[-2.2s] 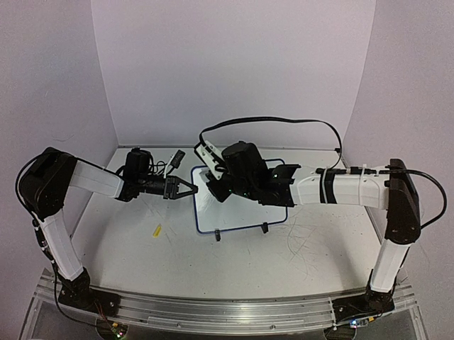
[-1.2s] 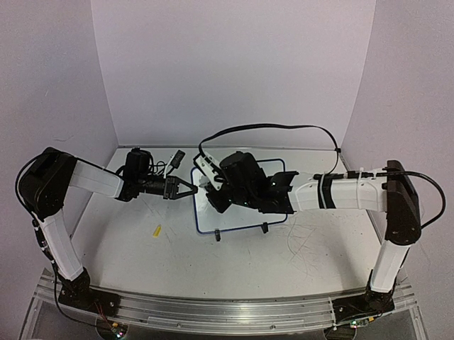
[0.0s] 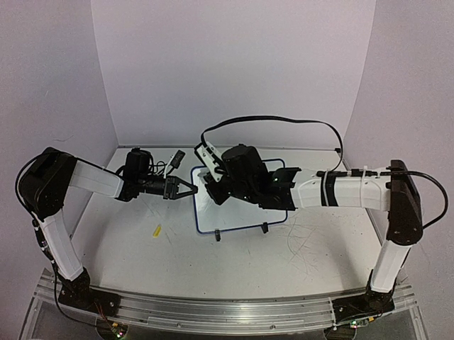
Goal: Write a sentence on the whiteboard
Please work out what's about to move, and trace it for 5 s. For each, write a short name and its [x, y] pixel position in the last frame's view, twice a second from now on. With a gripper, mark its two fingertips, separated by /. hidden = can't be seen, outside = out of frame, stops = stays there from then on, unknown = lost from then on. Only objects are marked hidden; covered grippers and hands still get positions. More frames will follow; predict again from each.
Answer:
white marker pen: [206, 179] [205, 178] [204, 178] [205, 178] [207, 179] [212, 180] [215, 183] [213, 187] [208, 191] [216, 180] [224, 172]
right gripper: [204, 179]/[206, 176] [203, 178]/[205, 175] [202, 178]/[204, 175] [203, 178]/[206, 176] [206, 179]/[208, 176] [210, 180]/[213, 178] [213, 183]/[215, 181] [211, 187]/[213, 184] [206, 191]/[208, 188] [214, 180]/[216, 177] [221, 172]/[223, 169]

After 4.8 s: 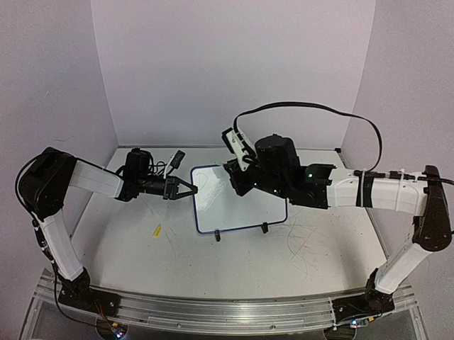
white marker pen: [226, 167] [220, 178] [219, 179] [218, 178] [217, 178] [217, 180] [217, 181] [217, 182] [216, 188] stops
right gripper: [223, 167]/[226, 164] [218, 178]/[220, 176] [216, 179]/[219, 176] [215, 178]/[217, 176] [214, 178]/[216, 175] [214, 180]/[217, 177] [215, 181]/[217, 178] [215, 182]/[217, 179] [214, 188]/[216, 185] stops

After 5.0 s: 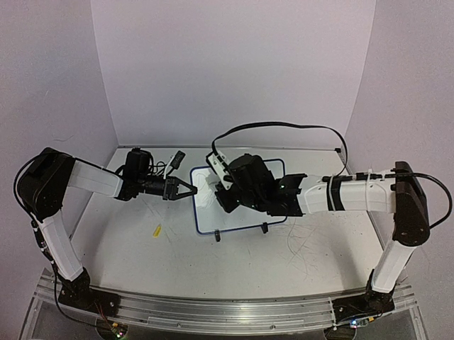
white marker pen: [217, 187] [217, 185] [219, 182] [233, 178] [225, 184] [227, 183] [227, 182] [226, 180] [225, 179] [226, 178] [230, 172]
right gripper: [215, 187]/[217, 184] [215, 185]/[217, 182] [217, 182]/[219, 180] [230, 178]/[232, 175] [223, 185]/[225, 183] [225, 184]/[227, 181] [225, 183]/[227, 180] [224, 181]/[226, 178] [223, 180]/[225, 177] [224, 179]/[226, 176] [227, 174]/[229, 170]

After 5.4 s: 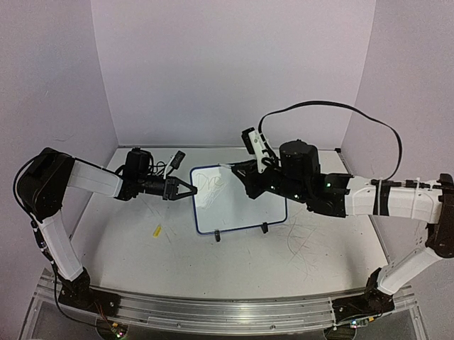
white marker pen: [233, 168] [233, 176] [235, 181] [239, 180] [240, 178] [236, 177] [233, 181] [236, 184] [238, 187] [239, 183] [239, 180]
right gripper: [231, 169]/[232, 165] [231, 177]/[233, 173] [233, 181]/[234, 178] [237, 181]/[238, 178] [238, 179]/[240, 176] [233, 178]/[235, 175] [231, 182]/[233, 179] [233, 185]/[235, 182] [235, 188]/[237, 185] [236, 184]/[238, 181] [237, 180]/[239, 178]

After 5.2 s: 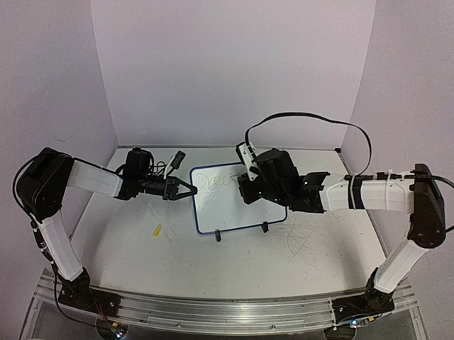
white marker pen: [240, 178] [240, 176] [241, 180] [250, 181] [243, 178] [243, 173] [243, 175] [243, 178] [245, 186] [245, 185] [247, 178]
right gripper: [237, 179]/[239, 176] [238, 177]/[240, 174] [238, 181]/[240, 178] [248, 182]/[250, 178] [241, 179]/[242, 175] [240, 174]/[243, 171] [240, 176]/[242, 173] [241, 179]/[242, 176] [242, 187]/[244, 184] [242, 186]/[245, 182] [245, 179]/[247, 176]

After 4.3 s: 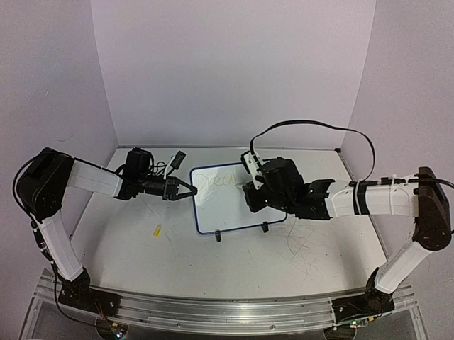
white marker pen: [245, 188] [246, 181] [249, 175] [250, 185] [251, 183] [252, 177] [254, 182] [263, 172] [262, 175] [261, 179] [261, 179]
right gripper: [242, 188]/[244, 186] [243, 181]/[245, 178] [247, 176]/[248, 173] [248, 185]/[250, 183] [248, 184]/[250, 180] [250, 178]/[251, 175] [251, 182]/[253, 179] [261, 173]/[263, 170] [260, 176]/[261, 173] [259, 179]/[261, 176] [258, 180]/[260, 176]

